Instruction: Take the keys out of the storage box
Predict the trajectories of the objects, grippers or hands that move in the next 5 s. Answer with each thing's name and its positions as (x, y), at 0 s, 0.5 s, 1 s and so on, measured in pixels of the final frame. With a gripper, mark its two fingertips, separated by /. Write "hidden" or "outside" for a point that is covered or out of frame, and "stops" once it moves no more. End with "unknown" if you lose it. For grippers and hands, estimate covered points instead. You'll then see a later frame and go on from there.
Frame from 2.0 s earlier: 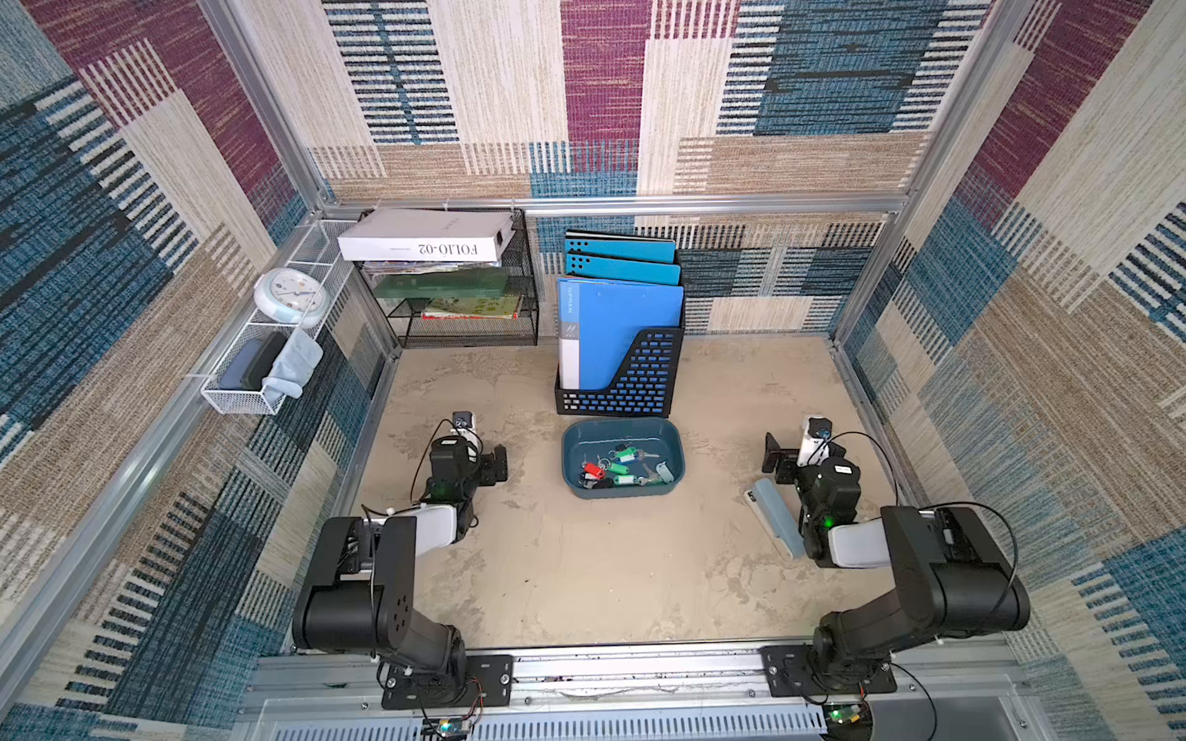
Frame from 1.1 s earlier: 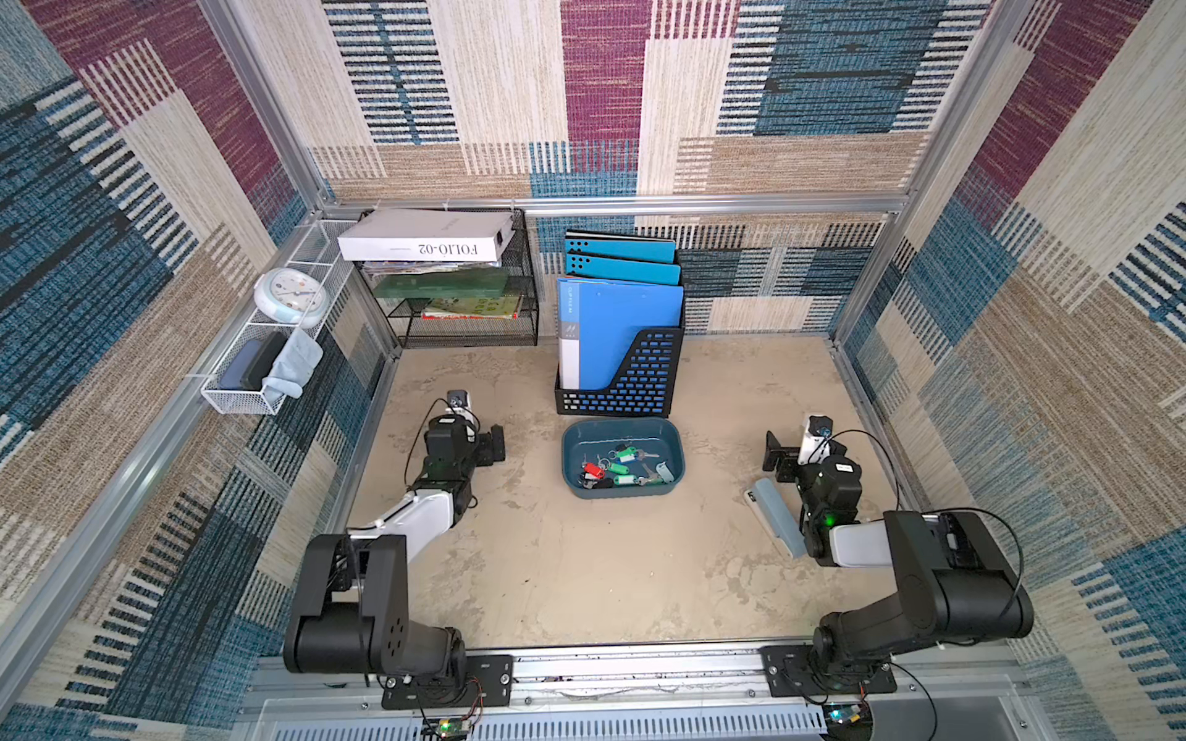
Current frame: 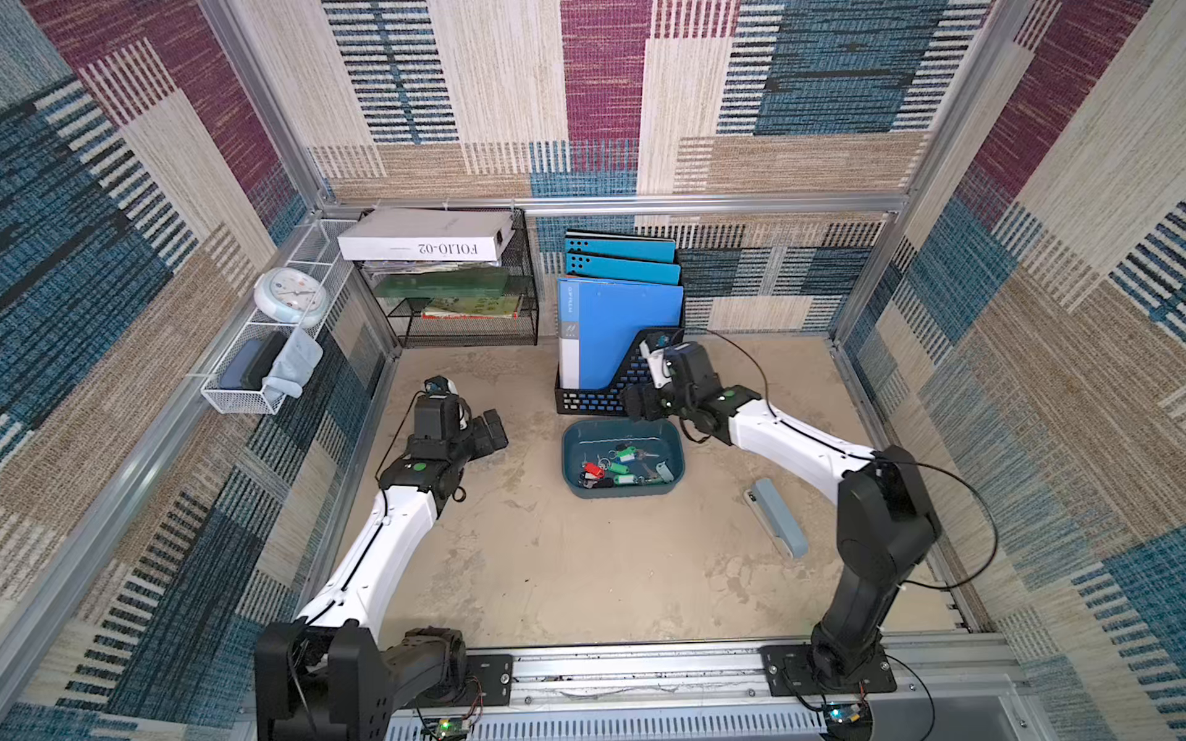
black key with green tag: (626, 454) hidden hidden hidden hidden (658, 458) (658, 458) hidden hidden hidden hidden
robot's right gripper: (622, 396)/(661, 385) (597, 460)/(633, 438) (605, 465)/(632, 451) (612, 450)/(626, 445) (624, 449)/(626, 448) (619, 446)/(621, 445) (608, 445)/(610, 445) (599, 460)/(616, 451) (611, 461)/(614, 459) (612, 444)/(613, 443) (606, 451)/(607, 450)

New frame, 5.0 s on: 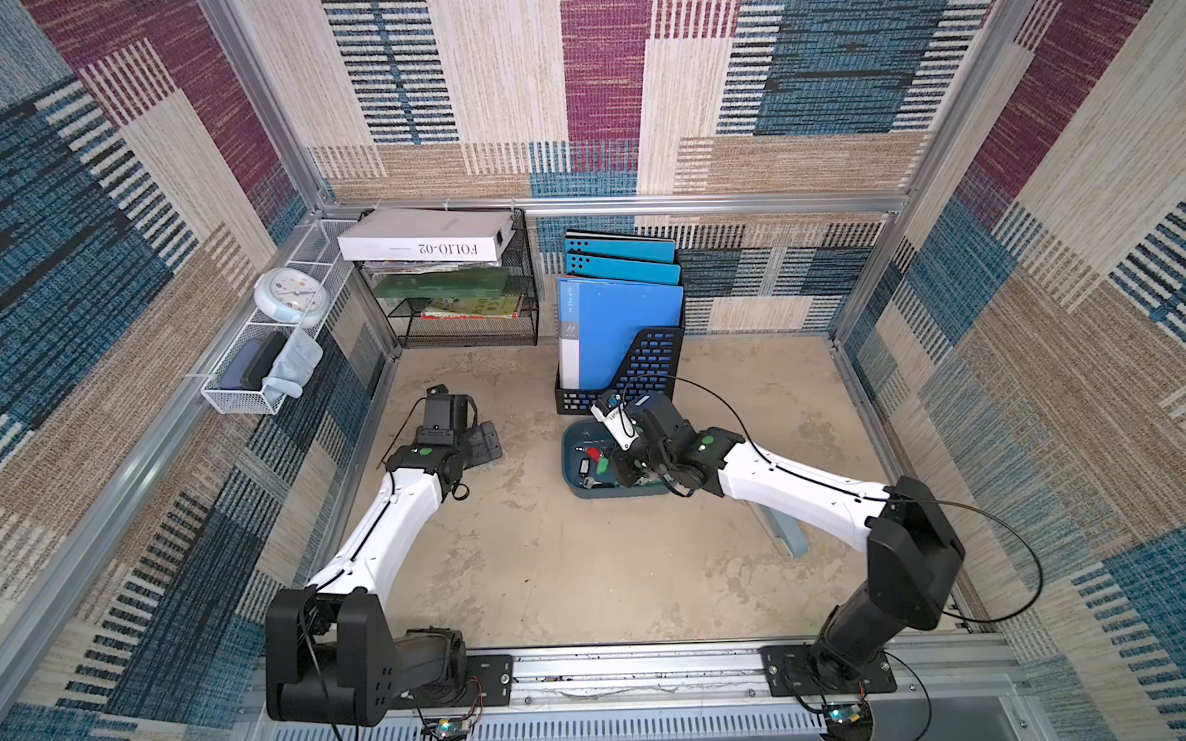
key with green tag: (604, 463) (583, 542) (569, 558) (574, 544) stops
robot's left gripper: (441, 454)/(489, 438) (441, 454)/(489, 438) (443, 455)/(491, 439) (445, 455)/(493, 439) (445, 457)/(492, 442) (445, 458)/(492, 442) (445, 458)/(492, 442) (458, 452)/(505, 438) (521, 443)/(566, 445) (614, 442)/(647, 451) (652, 453)/(676, 461)
robot's right gripper: (605, 454)/(606, 453) (580, 535)/(581, 534) (571, 551)/(572, 550) (577, 532)/(578, 531) (565, 515)/(580, 495) (614, 441)/(634, 431) (625, 457)/(645, 449) (634, 454)/(639, 453) (643, 445)/(644, 445) (677, 426)/(720, 422) (724, 419)/(776, 427)

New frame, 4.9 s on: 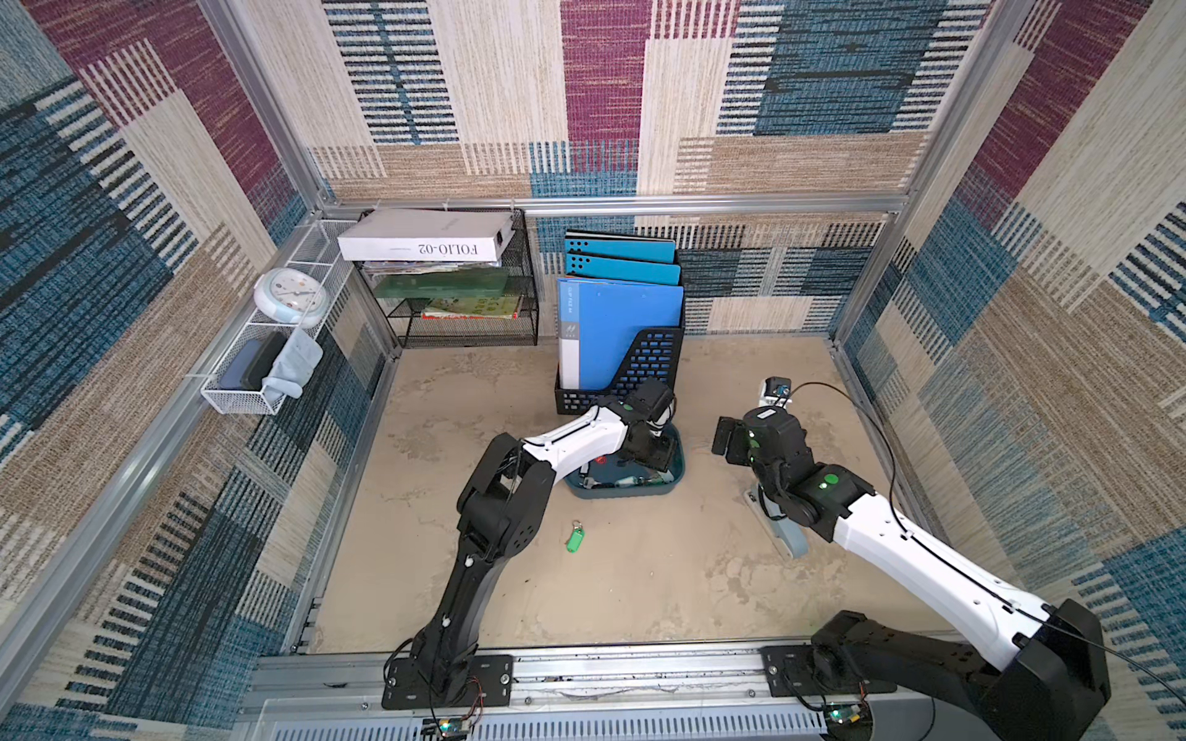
black key with green tag: hidden hidden (649, 458) (642, 455) (630, 488) (615, 533) (628, 541) stops
robot's left gripper: (646, 456)/(671, 463) (642, 450)/(667, 458) (653, 444)/(659, 446) (648, 436)/(650, 437) (639, 471)/(640, 472) (616, 522)/(617, 522) (631, 524)/(632, 524) (627, 538)/(631, 538) (621, 531)/(631, 531) (555, 470)/(603, 473) (505, 460)/(553, 452)
robot's right gripper: (722, 420)/(773, 427) (723, 419)/(775, 427) (717, 420)/(767, 426) (707, 426)/(755, 429) (655, 467)/(679, 457) (677, 444)/(709, 436) (682, 450)/(715, 442) (691, 453)/(726, 446) (690, 453)/(726, 446) (650, 449)/(681, 442) (610, 445)/(633, 439)

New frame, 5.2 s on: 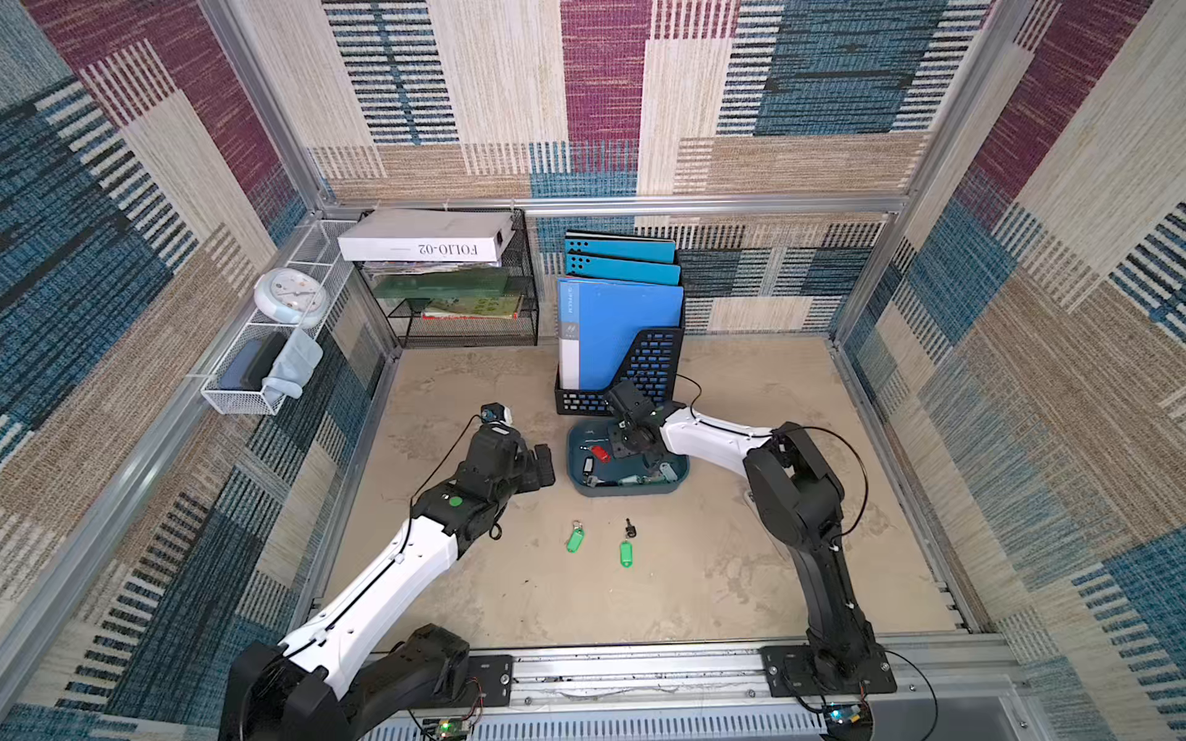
key with blue tag: hidden hidden hidden (660, 504) (672, 537) (681, 549) stops
robot's right gripper: (615, 443)/(634, 438) (622, 436)/(627, 435) (630, 424)/(631, 424) (652, 480)/(652, 480) (668, 526)/(668, 525) (680, 537)/(681, 537) (681, 534)/(683, 533) (637, 470)/(665, 459) (604, 438)/(638, 427) (583, 447)/(607, 440) (583, 443)/(589, 440)

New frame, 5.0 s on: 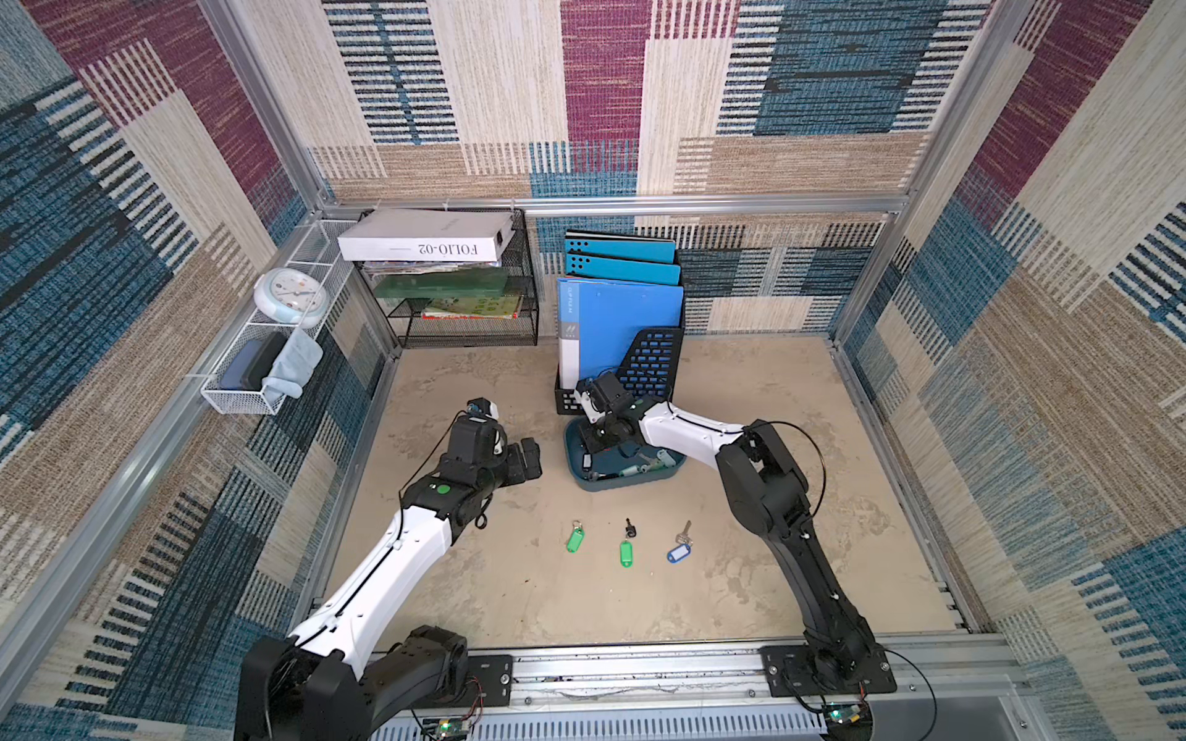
robot's right gripper: (584, 442)/(589, 440) (598, 442)/(598, 442) (578, 454)/(603, 442) (579, 456)/(608, 441) (598, 446)/(600, 446) (605, 435)/(606, 435) (583, 456)/(622, 444) (601, 468)/(633, 458) (609, 451)/(610, 451) (608, 443)/(609, 443) (585, 448)/(608, 439)

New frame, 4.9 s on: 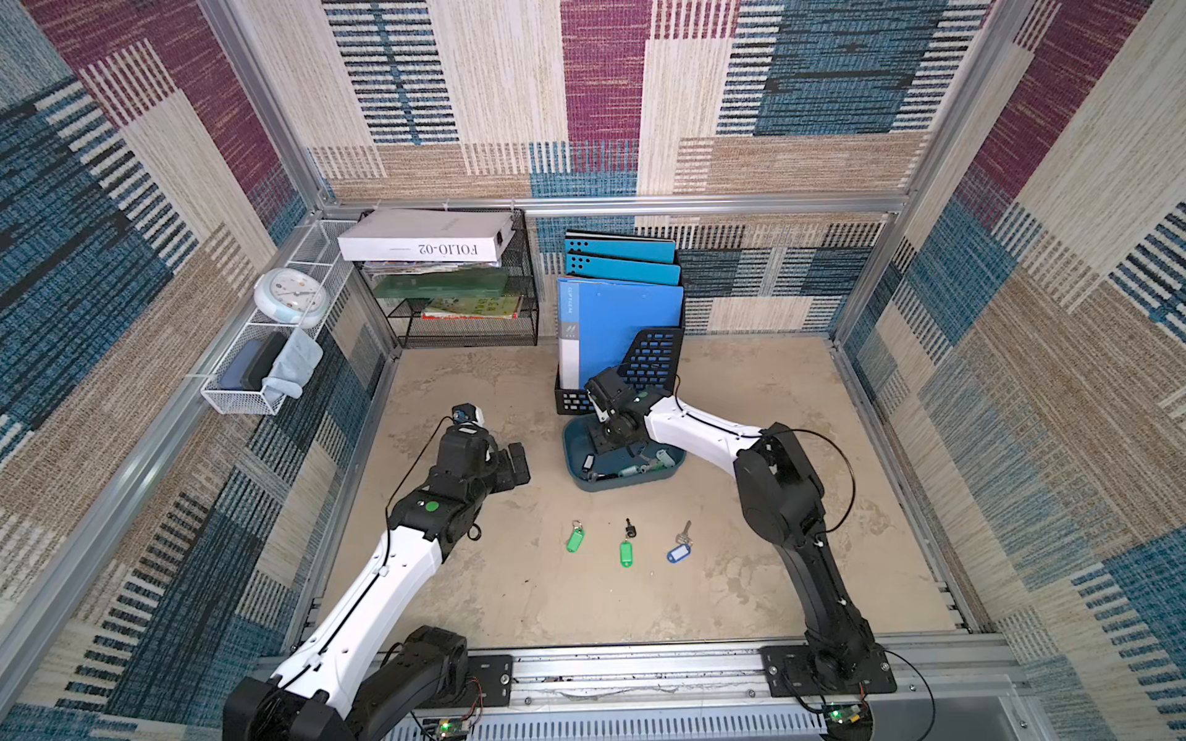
key with red tag: hidden hidden hidden hidden hidden (585, 563) (574, 597) (569, 576) stops
robot's right gripper: (591, 443)/(614, 435) (592, 442)/(601, 438) (604, 437)/(605, 437) (614, 432)/(615, 432) (609, 485)/(610, 484) (585, 577)/(585, 576) (581, 588)/(581, 587) (579, 573)/(583, 564) (577, 543)/(589, 530) (574, 530)/(579, 525) (574, 529)/(589, 513)

